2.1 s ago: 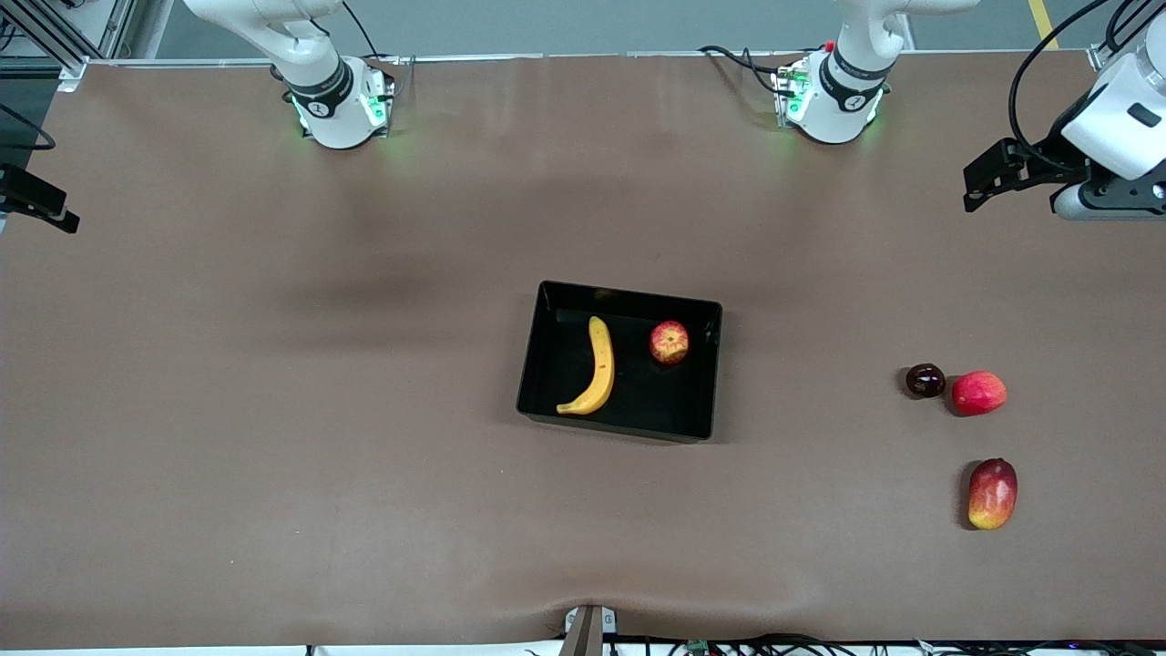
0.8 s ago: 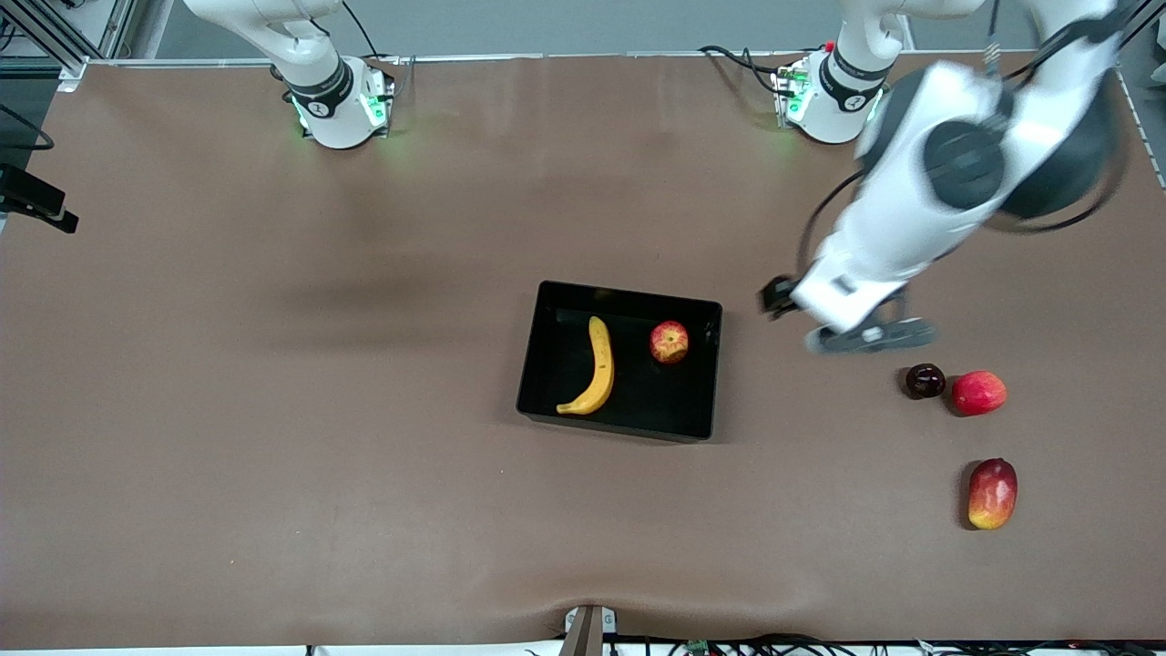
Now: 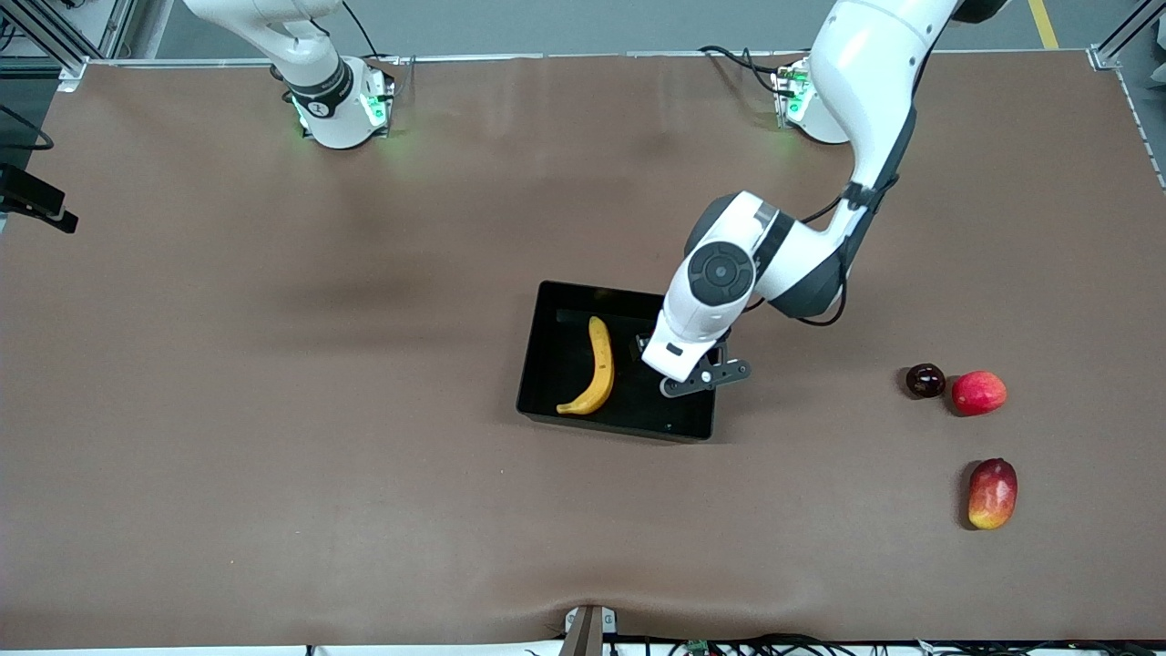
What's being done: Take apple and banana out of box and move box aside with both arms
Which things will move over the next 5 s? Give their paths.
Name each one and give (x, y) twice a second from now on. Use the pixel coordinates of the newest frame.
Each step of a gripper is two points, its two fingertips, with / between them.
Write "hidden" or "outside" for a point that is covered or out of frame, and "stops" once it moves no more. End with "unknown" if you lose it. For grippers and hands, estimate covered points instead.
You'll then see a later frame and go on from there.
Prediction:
red-yellow apple: hidden hidden hidden hidden (849, 410) (902, 427) (901, 449) (905, 460) (931, 472) (956, 484) (950, 492)
robot's left gripper: (648, 356)/(697, 343) (646, 353)/(691, 336) (649, 348)/(683, 336) (657, 369)/(693, 356) (788, 402)/(828, 390) (896, 433)/(934, 422) (887, 451)/(924, 442) (878, 460)/(913, 451) (915, 476)/(949, 465) (940, 490)/(974, 479) (921, 499)/(968, 483)

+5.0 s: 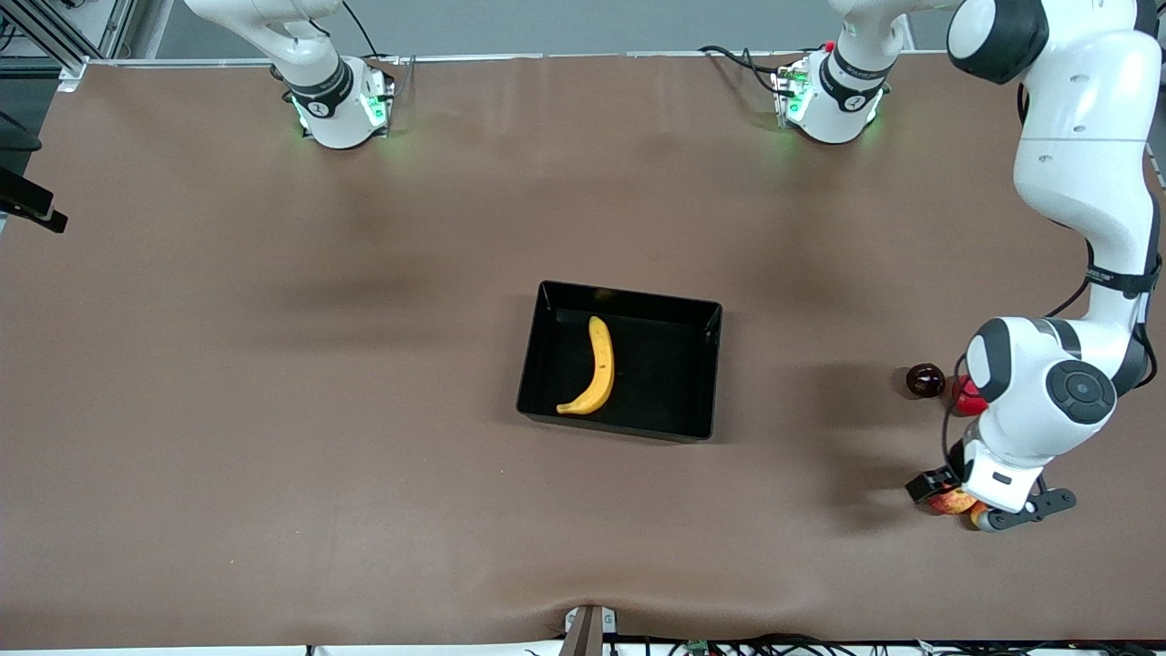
yellow banana: (594, 368) (594, 368) (594, 368) (594, 368) (594, 368) (594, 368) (589, 364) (583, 366) (631, 385) (769, 412) (845, 433)
robot's left gripper: (917, 499)/(964, 483) (823, 467)/(871, 448) (691, 406)/(744, 393) (607, 370)/(659, 367) (587, 361)/(636, 363) (580, 358)/(624, 362) (591, 361)/(609, 362) (585, 365)/(603, 366) (630, 379)/(651, 379) (774, 406)/(796, 408) (872, 424)/(893, 424)
robot's right gripper: outside/(62, 226) outside/(60, 226) outside/(60, 226) outside/(60, 226) outside/(60, 226) outside/(60, 231) (1, 248)/(74, 251) (47, 284)/(115, 287) (109, 288)/(166, 291) (273, 316)/(326, 324) (394, 348)/(446, 357)

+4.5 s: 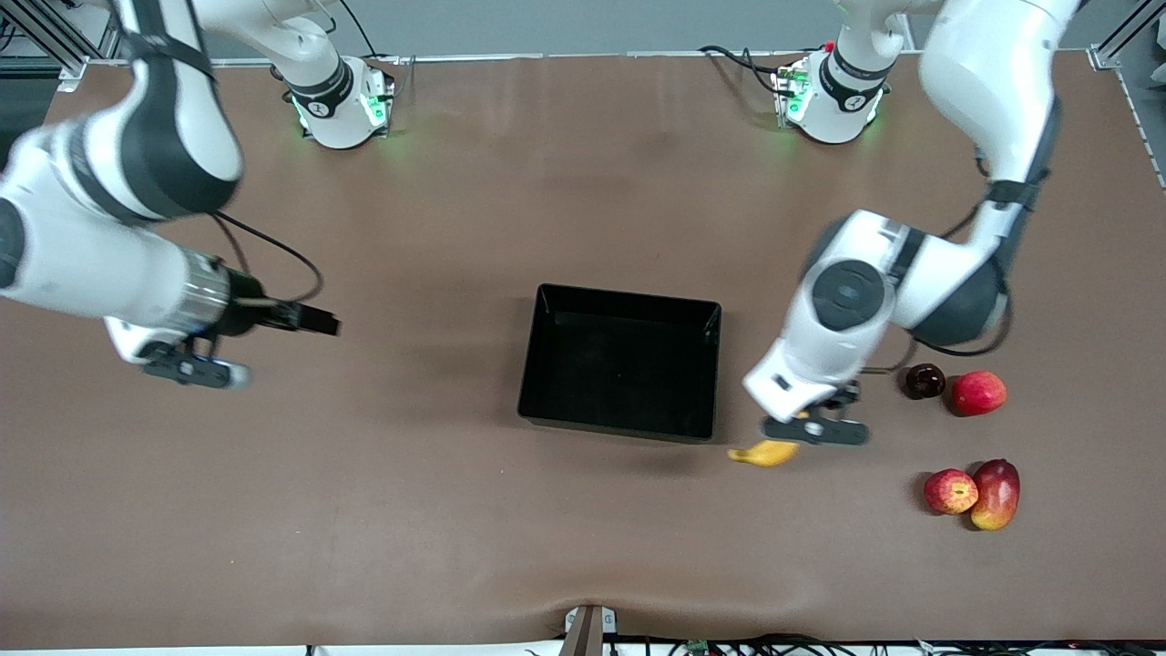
yellow banana: (780, 414) (850, 435) (892, 450) stops
black rectangular box: (619, 363) (619, 363) (619, 363) (614, 368) (602, 381) (544, 385) (432, 377) (319, 358) (259, 343) stops
robot's left gripper: (783, 407)/(805, 409) (875, 426)/(897, 426) (893, 453)/(914, 453) (894, 454)/(921, 454) (895, 444)/(954, 443) (948, 395)/(1020, 386) (955, 375)/(1031, 365) (944, 325)/(1024, 314) (947, 274)/(1031, 266) (962, 253)/(1041, 245) (959, 245)/(1040, 237)
robot's right gripper: (282, 320)/(335, 328) (402, 349)/(453, 358) (471, 363)/(519, 371) (524, 364)/(542, 367) (527, 370)/(530, 370) (457, 369)/(460, 370) (346, 382)/(349, 382) (213, 375)/(216, 375) (161, 357)/(164, 357) (169, 358)/(171, 358) (170, 357)/(181, 357)

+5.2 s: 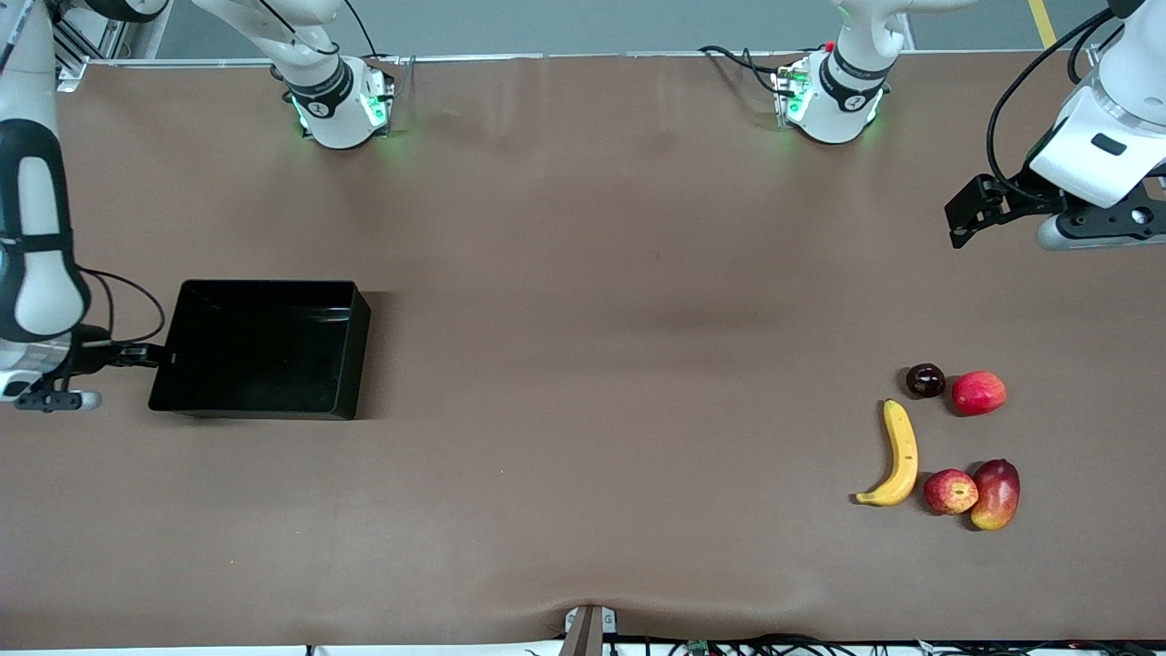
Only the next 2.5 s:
robot's right gripper: (154, 362)/(180, 361) (65, 396)/(115, 389) outside/(32, 399) outside/(56, 328) outside/(23, 228) outside/(46, 205)

